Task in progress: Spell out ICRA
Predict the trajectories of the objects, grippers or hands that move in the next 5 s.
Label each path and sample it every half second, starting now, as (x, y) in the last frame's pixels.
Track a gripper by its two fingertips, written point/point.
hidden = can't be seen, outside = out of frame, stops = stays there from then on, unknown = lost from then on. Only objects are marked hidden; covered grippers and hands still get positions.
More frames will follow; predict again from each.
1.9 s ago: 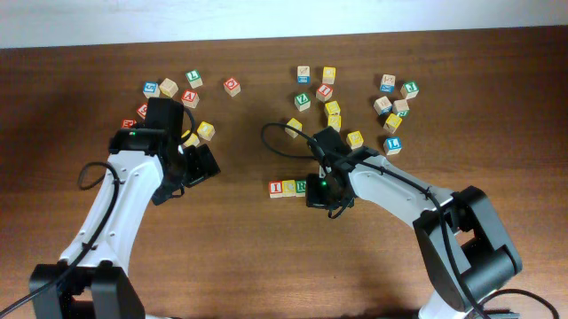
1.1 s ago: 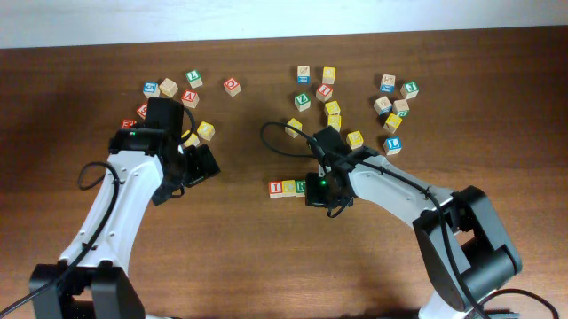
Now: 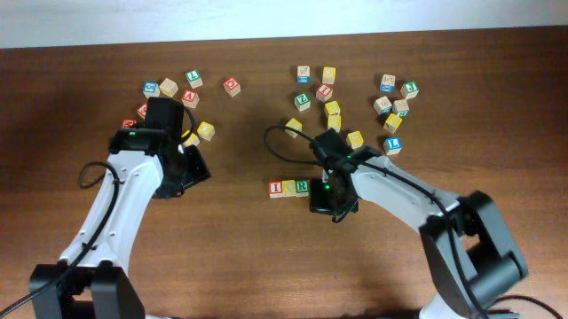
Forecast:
robot's left gripper: (180, 188)/(202, 177) (207, 182)/(207, 182) (249, 189)/(249, 189) (259, 192)/(259, 192) (262, 188)/(262, 188) (262, 188)/(262, 188) (261, 191)/(261, 191) (261, 190)/(261, 190) (229, 184)/(229, 184) (179, 191)/(179, 191) (179, 191)/(180, 190)
robot's right gripper: (320, 210)/(320, 210) (346, 184)/(346, 184) (342, 177)/(342, 177) (339, 180)/(339, 180) (325, 180)/(325, 180) (325, 181)/(325, 181) (318, 186)/(319, 186) (319, 186)/(319, 186) (323, 195)/(323, 195) (300, 206)/(300, 206) (296, 204)/(296, 204)

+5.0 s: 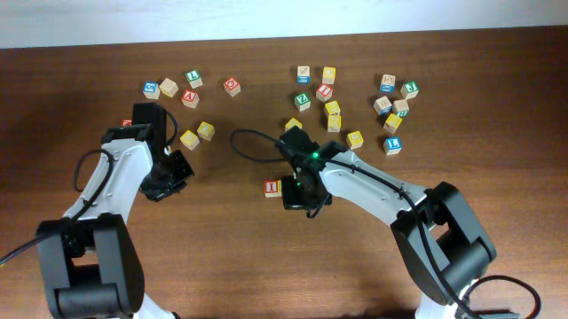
robot's left gripper: (179, 191)/(180, 190) (179, 191)/(180, 190) (179, 191)/(180, 190) (178, 191)/(180, 190) (178, 191)/(180, 189) (179, 190)/(180, 190) (223, 174)/(223, 174) (239, 189)/(239, 189) (250, 186)/(250, 186) (259, 189)/(259, 189) (258, 192)/(258, 192)
robot's right gripper: (296, 205)/(296, 205) (296, 204)/(296, 204) (297, 206)/(297, 206) (297, 203)/(297, 203) (296, 203)/(296, 203) (296, 203)/(296, 203) (315, 194)/(315, 194) (328, 180)/(328, 180) (320, 186)/(321, 186) (318, 186)/(318, 186) (316, 190)/(316, 190)

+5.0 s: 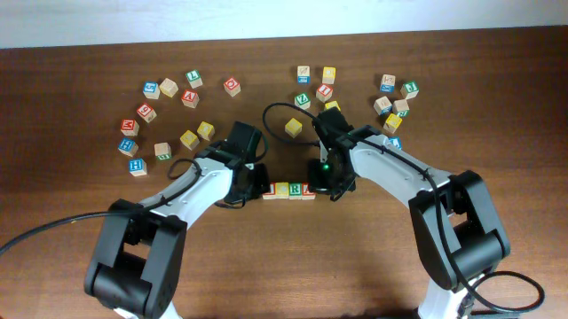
robot's left gripper: (258, 192)/(258, 192) (250, 185)/(250, 185) (274, 164)/(274, 164) (286, 176)/(286, 176) (284, 180)/(284, 180) (282, 170)/(282, 170) (271, 179)/(271, 179) (272, 181)/(272, 181) (271, 183)/(271, 183) (272, 183)/(272, 183) (228, 177)/(228, 177)
robot's right gripper: (316, 190)/(316, 190) (321, 186)/(321, 186) (348, 170)/(349, 170) (354, 169)/(354, 170) (354, 170)/(354, 170) (354, 171)/(354, 171) (354, 170)/(354, 170) (354, 170)/(354, 170) (354, 170)/(354, 170) (354, 170)/(354, 170) (327, 180)/(327, 180)

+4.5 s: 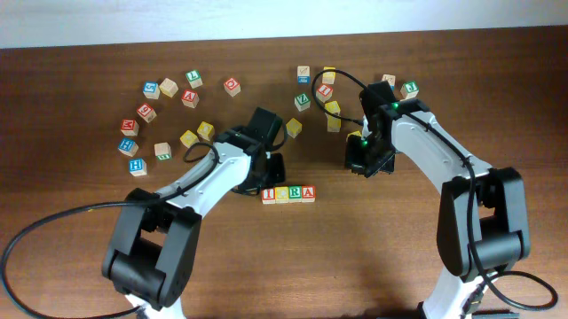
robot's left gripper: (272, 183)/(272, 183) (228, 177)/(228, 177) (243, 195)/(243, 195) (255, 199)/(255, 199) (260, 199)/(260, 199) (260, 197)/(260, 197) (259, 197)/(259, 197) (255, 198)/(259, 197) (238, 196)/(245, 195) (160, 177)/(201, 163) (131, 250)/(175, 225)
robot's right gripper: (354, 170)/(354, 170) (327, 180)/(327, 180) (319, 192)/(319, 192) (319, 194)/(319, 194) (316, 191)/(316, 191) (317, 194)/(318, 194) (316, 191)/(316, 191) (317, 191)/(318, 191) (325, 190)/(328, 191) (379, 181)/(421, 186) (416, 213)/(468, 219)

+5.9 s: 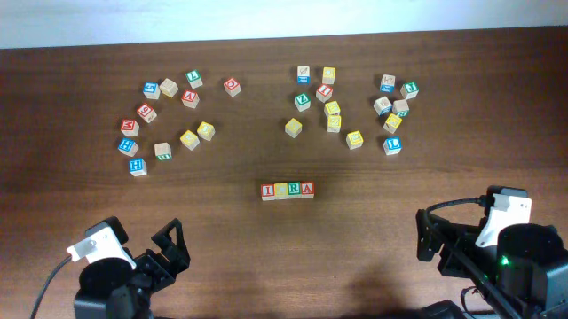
robot's left gripper: (130, 250)/(173, 225) (130, 250)/(174, 225) (130, 251)/(173, 226) (130, 251)/(173, 226) (130, 251)/(174, 226) (130, 251)/(174, 226) (130, 251)/(173, 227) (130, 251)/(174, 226) (130, 252)/(174, 227) (140, 213)/(193, 215) (146, 198)/(197, 201)
robot's right gripper: (418, 213)/(471, 219) (413, 199)/(460, 203) (397, 192)/(444, 184) (391, 189)/(439, 178) (395, 193)/(440, 189) stops

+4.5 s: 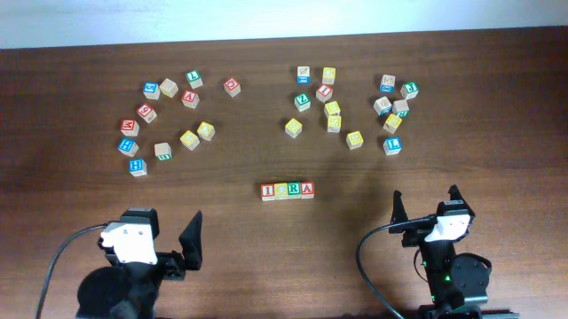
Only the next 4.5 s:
robot's left gripper: (140, 213)/(193, 215) (146, 198)/(197, 201) (144, 202)/(192, 203) (132, 208)/(179, 201) (133, 206)/(182, 201) stops

